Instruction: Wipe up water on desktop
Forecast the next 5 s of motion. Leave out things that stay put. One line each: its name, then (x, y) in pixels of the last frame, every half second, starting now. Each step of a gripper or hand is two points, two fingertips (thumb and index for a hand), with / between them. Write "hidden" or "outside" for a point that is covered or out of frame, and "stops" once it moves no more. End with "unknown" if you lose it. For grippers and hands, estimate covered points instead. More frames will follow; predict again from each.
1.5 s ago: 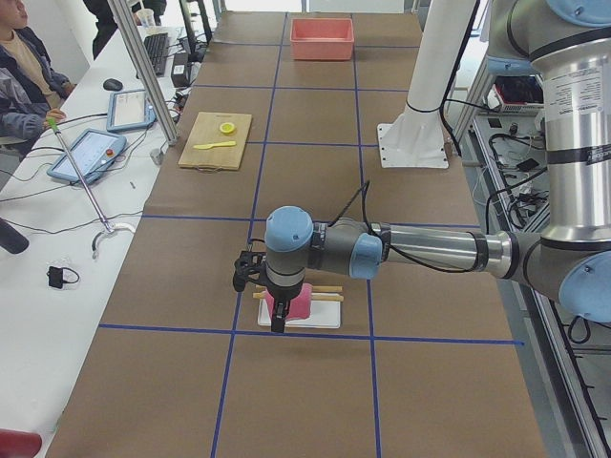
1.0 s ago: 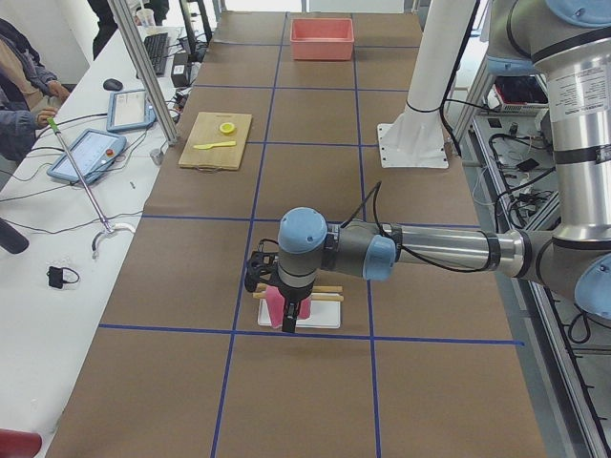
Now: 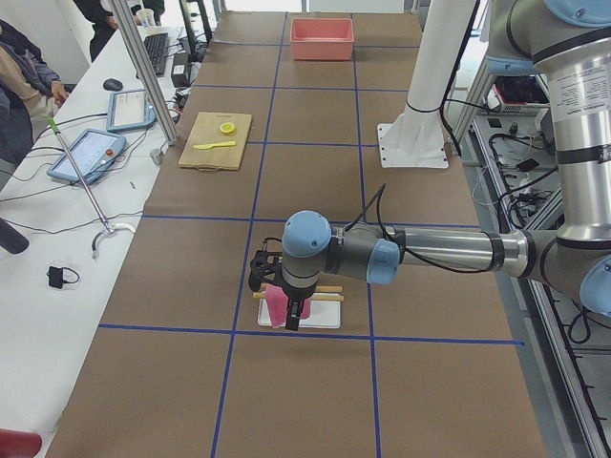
pink cloth: (288, 303) (288, 303) (288, 303) (288, 303) (288, 303) (288, 303) (288, 298) (288, 294) (285, 276) (279, 222) (285, 169)
seated person's left-side hand: outside outside outside outside outside (6, 22)/(10, 16) (32, 46)/(36, 45) (57, 71)/(63, 73) (76, 90)/(82, 94) stops
seated person's right-side hand: (65, 92)/(63, 100) (66, 90)/(65, 99) (67, 89)/(66, 97) (68, 88)/(68, 96) (68, 88)/(67, 97) (68, 88)/(67, 97) (70, 86)/(70, 94) (71, 85)/(74, 91) stops
robot's left gripper: (292, 321)/(298, 288) (289, 312)/(297, 280) (293, 302)/(297, 270) (283, 307)/(288, 276) (277, 311)/(282, 283) (280, 308)/(285, 283) (282, 305)/(286, 284) (284, 291)/(284, 290) (283, 268)/(283, 267) (274, 208)/(274, 207) (283, 134)/(283, 133)

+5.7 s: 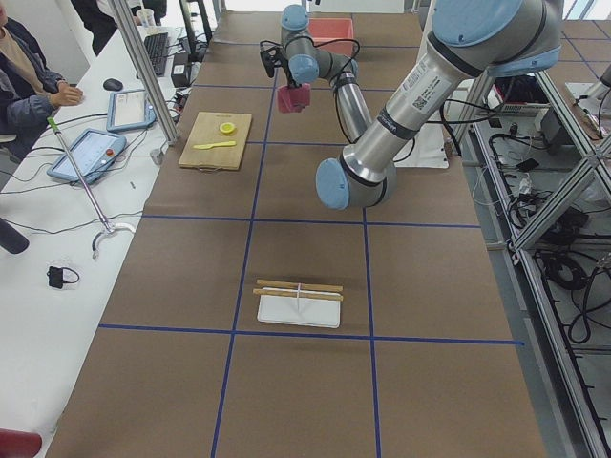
pink cloth: (293, 97) (296, 94) (299, 90) (294, 86) (293, 84) (293, 82) (295, 79) (298, 76) (299, 75) (303, 79) (307, 92)
robot's left gripper: (295, 83)/(295, 82) (305, 76)/(305, 75) (295, 79)/(295, 79) (291, 75)/(290, 75) (290, 74)/(290, 74) (291, 72)/(290, 72) (292, 68)/(292, 68) (296, 66)/(295, 66) (298, 64)/(297, 63) (299, 63)/(299, 63) (299, 69)/(291, 61)
robot's right gripper: (318, 7)/(310, 4) (320, 22)/(309, 23) (321, 33)/(308, 32) (318, 46)/(305, 43) (317, 55)/(304, 50) (316, 60)/(303, 54) (314, 61)/(301, 54) (310, 61)/(298, 53) (305, 60)/(299, 57) (303, 60)/(302, 59) (304, 61)/(303, 60)

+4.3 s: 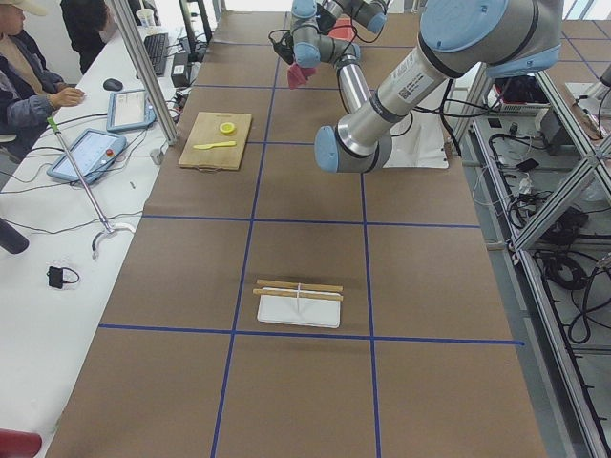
pink cloth: (301, 73) (305, 86) (309, 99) (313, 112) (318, 123) (321, 122) (324, 120) (327, 120) (329, 122) (328, 119) (327, 116)
robot's left gripper: (299, 64)/(299, 63) (299, 64)/(298, 63) (290, 74)/(275, 57) (280, 92)/(266, 70) (276, 108)/(267, 84) (272, 124)/(267, 98) (264, 147)/(261, 121) (262, 158)/(260, 132) (263, 174)/(263, 148) (265, 190)/(266, 164) (266, 201)/(267, 174)
robot's right gripper: (303, 60)/(301, 59) (303, 60)/(302, 59) (308, 68)/(307, 68) (318, 99)/(317, 98) (324, 112)/(323, 111) (322, 86)/(322, 85) (322, 92)/(322, 91) (330, 119)/(330, 119) (325, 101)/(325, 100) (326, 98)/(326, 97) (323, 111)/(323, 110)

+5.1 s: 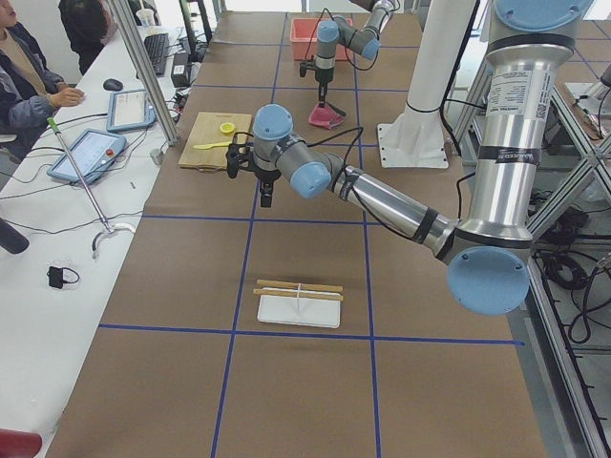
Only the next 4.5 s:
pink cloth: (327, 115) (328, 81) (329, 46) (329, 21) (329, 28) (329, 35) stops
robot's left gripper: (265, 203)/(266, 176) (265, 203)/(267, 176) (267, 201)/(268, 173) (267, 199)/(269, 172) (266, 201)/(269, 174) (250, 245)/(260, 218) (254, 307)/(268, 277) (276, 322)/(289, 290) (298, 326)/(308, 293) (296, 323)/(307, 290)
robot's right gripper: (323, 106)/(323, 106) (322, 72)/(322, 72) (324, 29)/(324, 28) (330, 4)/(329, 3) (332, 5)/(330, 1) (333, 6)/outside (331, 5)/outside (327, 2)/outside stops

